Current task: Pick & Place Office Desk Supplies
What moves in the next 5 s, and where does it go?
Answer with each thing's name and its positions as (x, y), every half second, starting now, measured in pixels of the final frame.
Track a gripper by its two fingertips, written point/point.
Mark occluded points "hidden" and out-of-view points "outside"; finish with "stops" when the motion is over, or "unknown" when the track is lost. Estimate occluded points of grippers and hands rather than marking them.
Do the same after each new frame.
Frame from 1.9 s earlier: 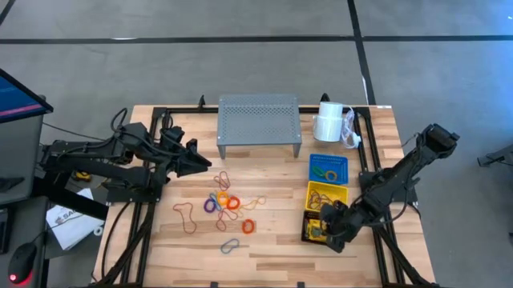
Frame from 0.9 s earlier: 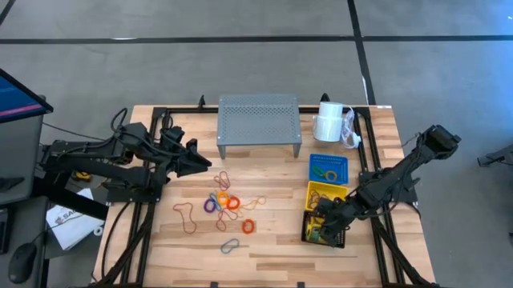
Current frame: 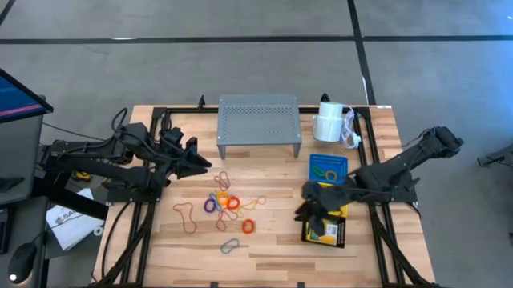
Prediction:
orange hair tie: (248, 226) (248, 226) hidden hidden hidden hidden hidden hidden (301, 186) hidden hidden
robot's left gripper: (211, 167)/(208, 171) (205, 177)/(201, 182) (199, 180)/(197, 185) (200, 180)/(197, 185) (200, 181)/(197, 185) (200, 181)/(197, 185) (200, 181)/(197, 185) (199, 181)/(197, 186) (199, 181)/(197, 186) (200, 180)/(197, 185) (206, 181)/(205, 186)
robot's right gripper: (294, 219)/(295, 214) (262, 230)/(262, 224) (253, 234)/(252, 229) (251, 235)/(250, 230) (250, 234)/(249, 229) (251, 231)/(251, 229) (255, 226)/(255, 226) (268, 209)/(268, 209) (301, 187)/(301, 187) (325, 166)/(325, 166) (328, 169)/(328, 169)

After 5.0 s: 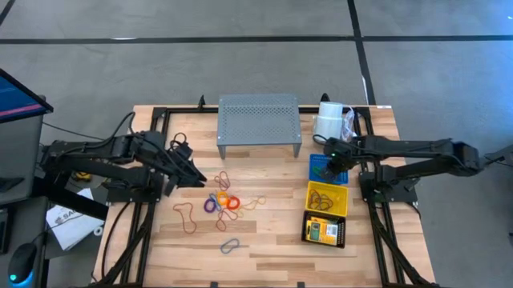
orange hair tie: (233, 203) (233, 203) (233, 203) (233, 203) (233, 203) (233, 203) (233, 203) (233, 204) (236, 204) (239, 194) (244, 191)
robot's left gripper: (206, 181)/(205, 186) (208, 182)/(206, 187) (213, 184)/(212, 189) (224, 188)/(222, 195) (226, 199)/(224, 206) (236, 199)/(234, 210) (235, 204)/(233, 214) (236, 204)/(236, 210) (236, 208)/(236, 209) (239, 197)/(239, 197) (248, 197)/(248, 197)
robot's right gripper: (328, 169)/(328, 169) (324, 171)/(325, 170) (321, 173)/(329, 168) (312, 160)/(317, 156) (315, 165)/(318, 161) (308, 175)/(310, 171) (307, 175)/(309, 171) (307, 175)/(309, 171) (306, 175)/(308, 171) (305, 175)/(306, 171) (297, 184)/(296, 176)

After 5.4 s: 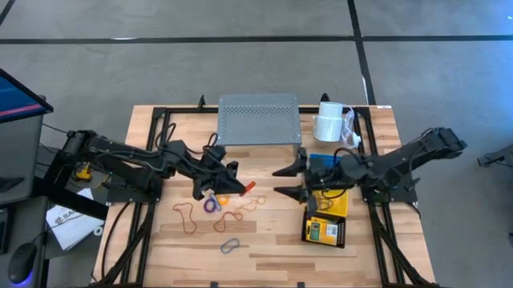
orange hair tie: (248, 189) (248, 188) (248, 188) (252, 182) (278, 171) (312, 164) (323, 167) (322, 168) stops
robot's left gripper: (246, 191)/(245, 191) (246, 189)/(246, 189) (244, 190)/(244, 190) (248, 183)/(245, 185) (233, 165)/(225, 171) (217, 160)/(217, 164) (214, 167)/(215, 171) (215, 174)/(217, 178) (215, 174)/(217, 178) (238, 186)/(238, 190) (253, 197)/(254, 201)
robot's right gripper: (274, 189)/(273, 175) (251, 192)/(251, 177) (247, 187)/(247, 181) (250, 181)/(250, 180) (278, 170)/(278, 169) (319, 162)/(319, 162) (325, 163)/(325, 163) (325, 165)/(326, 165) (320, 171)/(327, 167) (311, 160)/(317, 157) (303, 156)/(305, 153)

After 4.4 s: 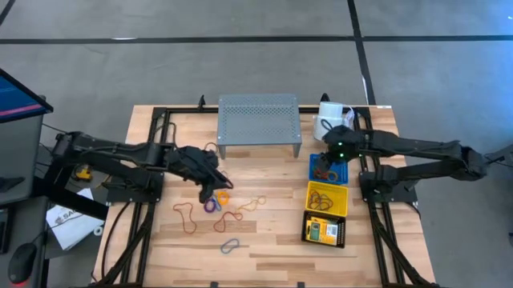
thin yellow rubber band: (252, 204) hidden hidden hidden hidden (253, 201) (255, 192) (256, 186) (256, 188) (256, 190) hidden
robot's left gripper: (229, 182)/(230, 186) (248, 196)/(248, 200) (259, 200)/(259, 205) (255, 206)/(256, 210) (255, 204)/(255, 204) (255, 191)/(255, 191) (255, 186)/(255, 186) (255, 179)/(255, 179) (257, 180)/(257, 180) (259, 180)/(259, 180) (249, 170)/(249, 172)
robot's right gripper: (313, 162)/(319, 158) (304, 155)/(306, 152) (299, 163)/(301, 161) (299, 170)/(300, 167) (297, 170)/(298, 167) (297, 169)/(298, 166) (293, 176)/(293, 171) (267, 180)/(269, 173) (254, 184)/(255, 177) (246, 184)/(246, 183) (254, 181)/(254, 181)

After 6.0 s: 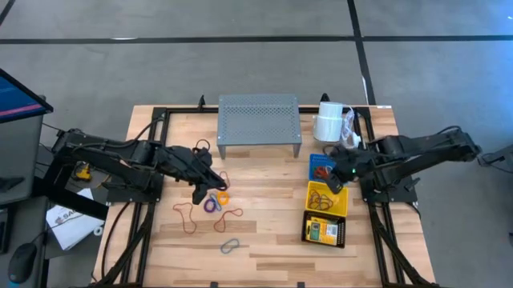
robot's left gripper: (224, 182)/(224, 184) (223, 182)/(224, 185) (224, 188)/(225, 191) (220, 188)/(221, 191) (220, 194)/(219, 198) (223, 202)/(223, 208) (225, 197)/(224, 208) (226, 198)/(226, 208) (227, 195)/(227, 205) (222, 195)/(223, 205) (221, 194)/(224, 203)
robot's right gripper: (327, 177)/(327, 177) (325, 195)/(325, 195) (323, 197)/(324, 196) (321, 201)/(328, 196) (313, 203)/(317, 200) (305, 208)/(307, 206) stops

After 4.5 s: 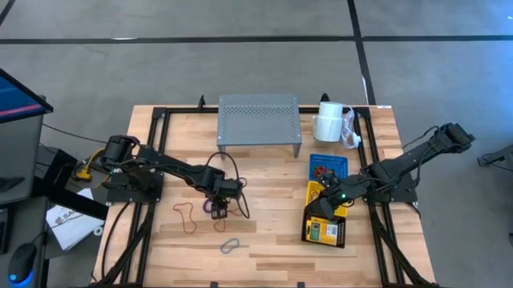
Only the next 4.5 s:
yellow hair tie: hidden hidden hidden hidden (245, 183) (250, 179) (252, 178) (251, 180) (253, 177) (261, 174)
robot's left gripper: (222, 195)/(223, 205) (221, 194)/(224, 203) (222, 198)/(223, 199) (230, 194)/(230, 194) (249, 180)/(249, 180) (251, 177)/(251, 177) (251, 176)/(251, 176) (250, 177)/(250, 177) stops
robot's right gripper: (305, 211)/(305, 209) (303, 211)/(304, 209) (303, 211)/(304, 209) (301, 207)/(301, 205) (291, 188)/(289, 184) (271, 170)/(267, 165) (252, 176)/(248, 172) (249, 179)/(247, 176) (248, 178)/(248, 178) (256, 172)/(256, 171)

